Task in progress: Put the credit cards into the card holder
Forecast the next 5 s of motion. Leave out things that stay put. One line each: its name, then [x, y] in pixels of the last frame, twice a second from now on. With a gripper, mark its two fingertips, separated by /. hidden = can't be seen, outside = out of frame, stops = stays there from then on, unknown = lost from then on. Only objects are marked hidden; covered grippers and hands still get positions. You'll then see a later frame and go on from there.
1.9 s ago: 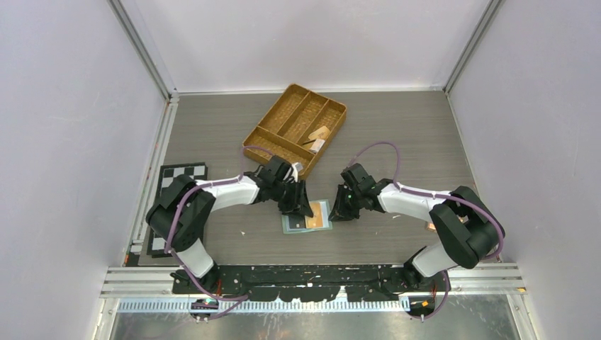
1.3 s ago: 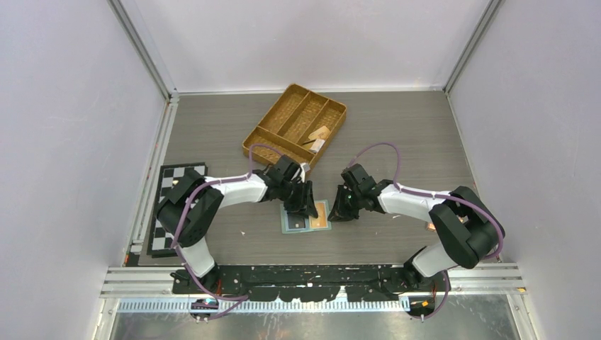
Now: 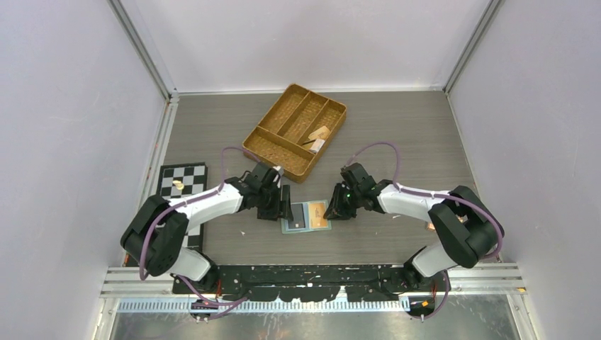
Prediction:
orange credit card: [318, 215] [314, 215] [310, 214] [306, 211] [303, 210] hidden hidden hidden hidden hidden hidden
robot's left gripper: [277, 219]/[292, 218] [284, 219]/[294, 218] [285, 219]/[293, 218] [285, 219]/[293, 218] [287, 219]/[293, 218] [289, 219]/[295, 218] [284, 219]/[294, 218] [287, 185]/[304, 186] [311, 144]/[329, 149] [309, 146]/[327, 154] [314, 147]/[330, 157]
robot's right gripper: [325, 217]/[328, 218] [320, 216]/[323, 217] [314, 216]/[317, 217] [310, 210]/[312, 211] [308, 209]/[310, 210] [305, 209]/[308, 210] [306, 208]/[314, 210] [327, 175]/[343, 181] [351, 165]/[367, 173] [352, 170]/[367, 179] [349, 172]/[364, 180]

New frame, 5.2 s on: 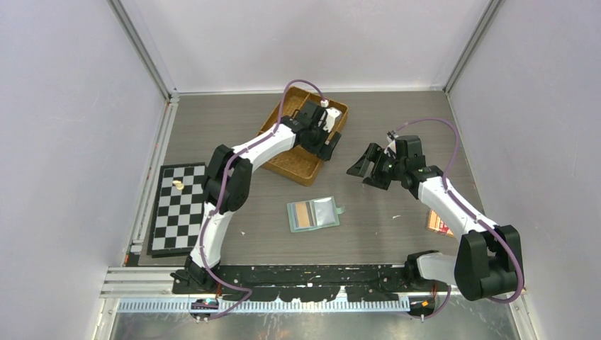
orange credit card: hidden hidden hidden hidden hidden [320, 193] [323, 199] [326, 206] [322, 211] stops
robot's left gripper: [315, 148]/[331, 158] [317, 148]/[332, 158] [321, 149]/[328, 154] [320, 148]/[320, 148] [310, 138]/[311, 138] [312, 179]/[312, 179] [312, 189]/[312, 190] [289, 206]/[302, 207] [287, 212]/[300, 211] stops
robot's right gripper: [349, 172]/[363, 180] [348, 172]/[362, 181] [348, 173]/[362, 182] [348, 173]/[361, 182] [345, 169]/[358, 175] [331, 178]/[341, 178] [320, 196]/[322, 195] [327, 210]/[327, 210] [322, 212]/[322, 212] stops

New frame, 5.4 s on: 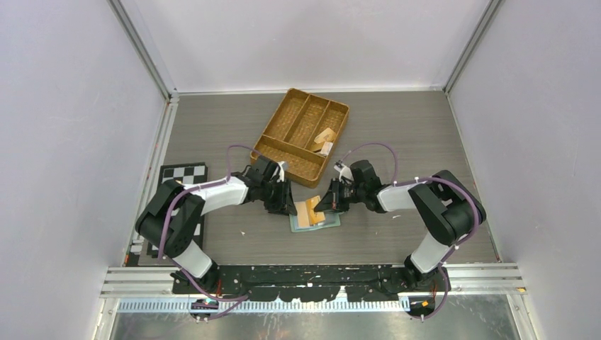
robot's right gripper: [315, 210]/[315, 210] [316, 212]/[316, 212] [314, 213]/[314, 214] [313, 214]/[314, 215] [315, 212]/[321, 214] [315, 214]/[324, 216] [309, 216]/[317, 218] [307, 216]/[315, 218] [306, 216]/[314, 218] [309, 208]/[322, 209] [330, 207]/[348, 208]

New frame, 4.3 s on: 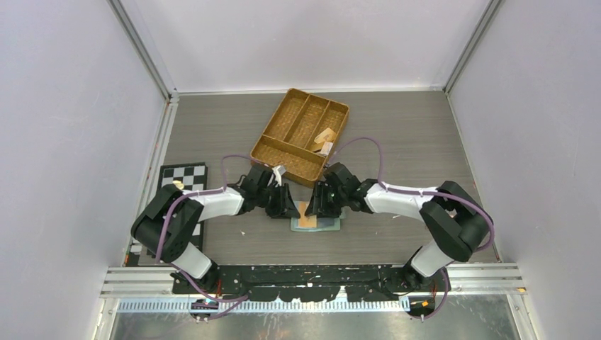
orange credit card: [308, 215] [308, 215] [308, 215] [313, 214] [321, 213] [320, 212] [320, 212] [319, 212] [319, 212] hidden hidden
robot's left gripper: [294, 217]/[300, 215] [291, 218]/[300, 216] [288, 218]/[299, 216] [296, 218]/[302, 217] [305, 215]/[313, 214] [287, 218]/[296, 217] [280, 213]/[292, 213] [291, 186]/[306, 187] [298, 193]/[315, 195] [299, 201]/[317, 203] [299, 209]/[310, 211]
robot's right gripper: [306, 214]/[317, 216] [325, 203]/[342, 203] [338, 213]/[349, 212] [344, 201]/[344, 201] [320, 206]/[321, 206] [307, 211]/[308, 211] [294, 209]/[305, 211] [328, 176]/[344, 179] [330, 205]/[342, 207] [322, 212]/[332, 214] [317, 212]/[327, 215]

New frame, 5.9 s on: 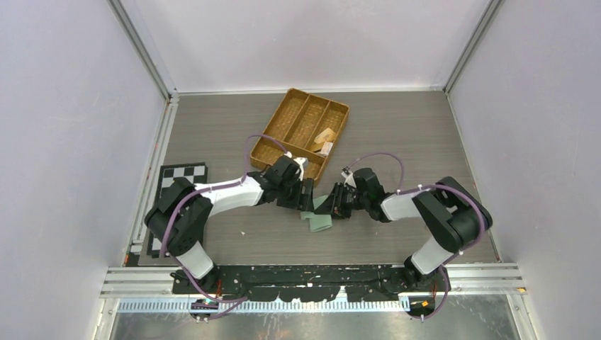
green card holder: [317, 213] [348, 205] [378, 216] [353, 214] [337, 216] stops
robot's left gripper: [297, 207]/[314, 209] [284, 199]/[304, 204] [272, 195]/[293, 198] [271, 194]/[291, 198] [272, 195]/[292, 199] [294, 210]/[312, 214] [306, 213]/[322, 216] [307, 213]/[323, 216] [311, 212]/[327, 216] [321, 210]/[336, 214] [321, 210]/[330, 212]
robot's right gripper: [316, 212]/[318, 214] [345, 202]/[349, 202] [377, 212]/[382, 212] [351, 211]/[355, 210] [318, 215]/[336, 212] [328, 211]/[345, 209] [348, 213]/[359, 211] [348, 213]/[358, 213] [351, 212]/[351, 212] [350, 212]/[350, 212] [343, 213]/[343, 213]

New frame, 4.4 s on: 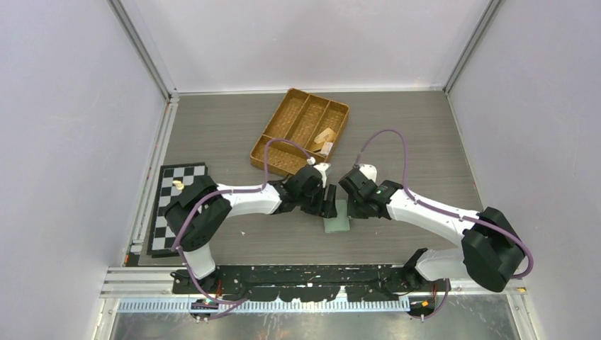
robot's left gripper: [321, 210]/[336, 214] [321, 210]/[331, 213] [322, 210]/[329, 212] [323, 210]/[329, 211] [323, 210]/[329, 211] [323, 210]/[329, 211] [323, 210]/[329, 211] [324, 210]/[329, 211] [324, 210]/[329, 211] [325, 210]/[329, 211] [314, 205]/[323, 208]
robot's right gripper: [353, 213]/[353, 213] [345, 212]/[345, 212] [343, 215]/[343, 215] [342, 215]/[342, 215] [342, 213]/[342, 213] [341, 213]/[341, 213] [340, 214]/[340, 214] [339, 213]/[339, 213] [339, 213]/[339, 213] [335, 213]/[335, 213] [335, 207]/[338, 208]

